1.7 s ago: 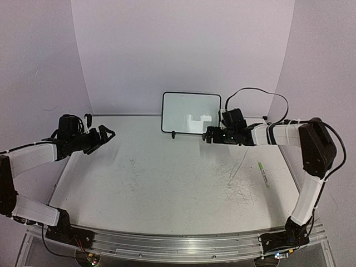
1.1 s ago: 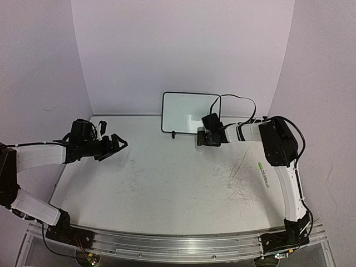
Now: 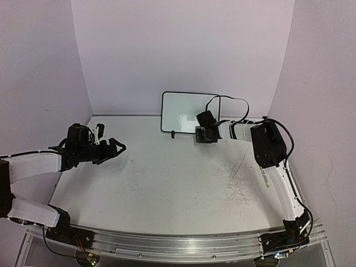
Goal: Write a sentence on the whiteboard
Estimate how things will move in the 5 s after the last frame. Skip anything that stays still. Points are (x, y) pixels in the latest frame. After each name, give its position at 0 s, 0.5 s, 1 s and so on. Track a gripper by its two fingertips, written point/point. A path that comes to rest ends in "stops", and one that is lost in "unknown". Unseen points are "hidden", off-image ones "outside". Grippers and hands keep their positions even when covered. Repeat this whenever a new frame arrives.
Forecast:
black-framed whiteboard: (190, 113) (199, 128) (203, 153) (203, 159) stops
white marker pen: (264, 175) (264, 175) (264, 175) (264, 175) (264, 175) hidden (264, 175) (264, 174) (265, 170) (260, 144) (216, 168)
green marker cap: (260, 166) (260, 166) (260, 166) (260, 166) (260, 166) hidden (260, 166) (260, 166) hidden (256, 118) (207, 154)
robot's left gripper: (112, 154)/(125, 148) (109, 151)/(122, 144) (110, 154)/(122, 146) (111, 155)/(122, 146) (111, 156)/(123, 147) (113, 156)/(125, 148) (113, 155)/(126, 147) (114, 154)/(126, 148) (113, 154)/(126, 149) (114, 154)/(126, 148) (141, 153)/(151, 148)
robot's right gripper: (202, 138)/(205, 138) (214, 152)/(217, 152) (220, 184)/(222, 184) (220, 187)/(223, 187) (221, 187)/(229, 186) (241, 159)/(257, 165) (266, 154)/(279, 160) (261, 167)/(266, 168) (261, 168)/(263, 168) (261, 133)/(263, 133) (201, 160)/(202, 158)

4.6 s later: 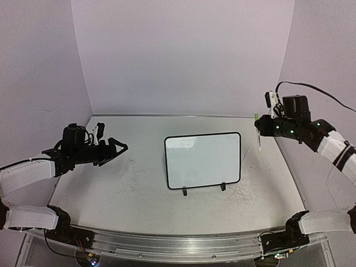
white marker pen: (258, 135) (206, 176) (188, 184) (185, 182) (183, 184) (183, 184) (193, 183) (196, 184) (197, 185) (194, 187) (186, 190)
green marker cap: (256, 118) (195, 163) (178, 172) (174, 170) (175, 173) (151, 143) (132, 148) (137, 163) (145, 178) stops
robot's left gripper: (115, 154)/(127, 147) (149, 157)/(159, 153) (169, 169)/(176, 167) (177, 171)/(178, 170) (176, 169)/(178, 169) (160, 151)/(162, 151) (127, 138)/(129, 138) (136, 172)/(138, 172) (142, 176)/(146, 176) (135, 161)/(148, 162) (162, 163)/(171, 161)
robot's right gripper: (256, 124)/(257, 124) (193, 170)/(195, 169) (178, 177)/(179, 175) (176, 177)/(178, 175) (178, 182)/(180, 180) (172, 178)/(174, 177) (186, 184)/(187, 182) (189, 180)/(190, 179) (190, 183)/(192, 182) (188, 187)/(189, 185) (179, 189)/(180, 188)

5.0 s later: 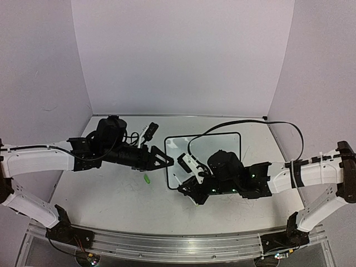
white marker pen: (185, 190) (181, 187) (180, 180) (184, 163) (189, 146) (189, 140) (189, 135) (187, 135) (184, 135) (214, 148) (245, 147)
robot's left gripper: (164, 164)/(173, 163) (174, 175)/(179, 174) (178, 179)/(179, 178) (175, 152)/(176, 152) (179, 129)/(179, 128) (181, 128)/(181, 128) (179, 128)/(179, 127) (176, 128)/(176, 127) (172, 140)/(175, 135) (147, 147)/(155, 142) (132, 142)/(148, 139)
robot's right gripper: (179, 189)/(180, 188) (176, 189)/(177, 187) (176, 188)/(177, 186) (196, 174)/(207, 167) (200, 140)/(198, 142) (192, 134)/(189, 136) (186, 134)/(185, 136) (184, 134)/(183, 134) (183, 134)/(183, 135) (211, 148)/(211, 148) (242, 148)/(243, 148)

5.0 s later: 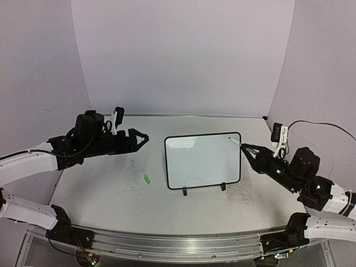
white marker pen: (245, 147) (215, 158) (204, 161) (196, 159) (188, 157) (187, 155) stops
robot's left gripper: (132, 142)/(147, 138) (141, 144)/(152, 141) (152, 146)/(160, 145) (162, 145)/(165, 144) (165, 143)/(167, 143) (167, 145)/(168, 145) stops
robot's right gripper: (242, 147)/(243, 147) (206, 154)/(208, 153) (197, 160)/(198, 159) (186, 159)/(188, 158) (181, 155)/(183, 154) (181, 152)/(183, 151) (179, 150)/(180, 149) (178, 150)/(180, 149) (176, 153)/(178, 152) (175, 155)/(177, 154) (178, 153)/(180, 152)

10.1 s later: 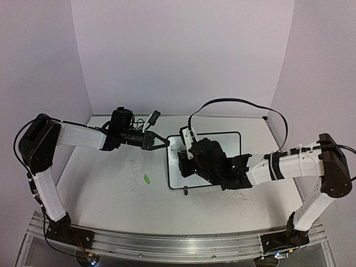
white marker pen: (187, 155) (188, 155) (190, 155) (192, 153) (192, 152) (191, 150) (191, 151) (191, 153) (191, 156) (192, 159) (194, 155)
robot's right gripper: (180, 154)/(182, 153) (181, 154)/(183, 153) (182, 154)/(184, 153) (184, 153)/(186, 152) (184, 150)/(186, 149) (184, 150)/(185, 149) (184, 150)/(185, 150) (184, 152)/(185, 152) (183, 155)/(185, 155) (183, 159)/(185, 158) (187, 153)/(189, 153)

